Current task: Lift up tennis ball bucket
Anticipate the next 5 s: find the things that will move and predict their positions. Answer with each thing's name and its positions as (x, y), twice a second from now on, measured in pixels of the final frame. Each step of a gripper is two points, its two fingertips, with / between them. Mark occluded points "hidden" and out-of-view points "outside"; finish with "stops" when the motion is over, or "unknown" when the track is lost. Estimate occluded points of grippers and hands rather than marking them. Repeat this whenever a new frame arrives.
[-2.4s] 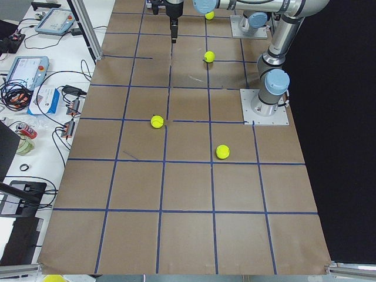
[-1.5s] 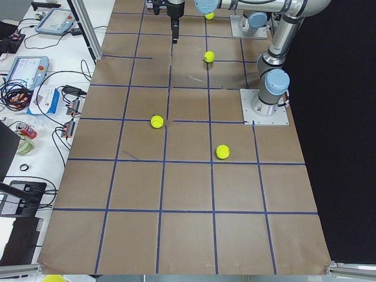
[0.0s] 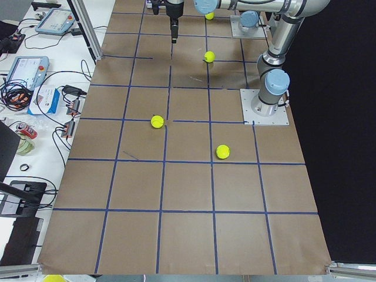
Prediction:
clear tennis ball can with white label: (150, 2) (150, 2) (150, 2) (150, 2) (149, 2) (147, 1) (146, 3) (151, 20) (157, 36) (162, 46) (167, 55)
robot's right gripper: outside outside (147, 6)/outside (148, 7)/outside (148, 7)/(149, 1) (145, 3)/outside (144, 8)/(142, 4) (150, 26)/(144, 23) (158, 42)/(150, 41) (163, 50)/(155, 50) (172, 61)/(163, 61)

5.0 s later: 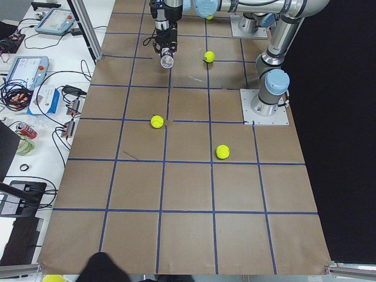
clear tennis ball can with white label: (167, 56) (170, 59) (173, 62) (172, 62) (172, 62) (172, 62) (172, 62) (172, 61) (170, 58) (167, 50) (155, 46)
robot's left gripper: (173, 47)/(171, 35) (173, 47)/(171, 34) (173, 47)/(171, 35) (173, 42)/(172, 28) (174, 49)/(172, 34) (168, 65)/(167, 51) (172, 73)/(171, 60) (172, 72)/(171, 59) (168, 61)/(168, 57) (161, 43)/(161, 42) (151, 27)/(150, 26)
robot's right gripper: (173, 61)/(163, 62) (177, 62)/(163, 63) (166, 45)/(153, 44) (169, 17)/(158, 16) outside outside outside outside outside outside outside

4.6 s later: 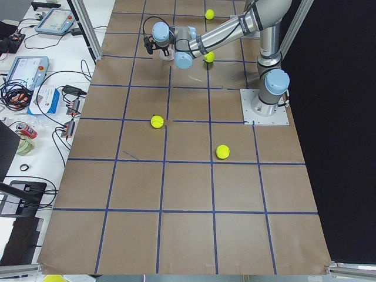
clear tennis ball can with white label: (166, 49) (152, 45) (142, 44) (142, 49) (141, 54) (140, 58) stops
robot's left gripper: (160, 38)/(160, 38) (149, 27)/(148, 26) (141, 37)/(141, 36) (140, 46)/(140, 45) (140, 46)/(142, 43) (145, 35)/(149, 26) (168, 39)/(170, 28) (176, 47)/(176, 35) (176, 47)/(175, 35) (174, 46)/(174, 34) (171, 46)/(171, 34)

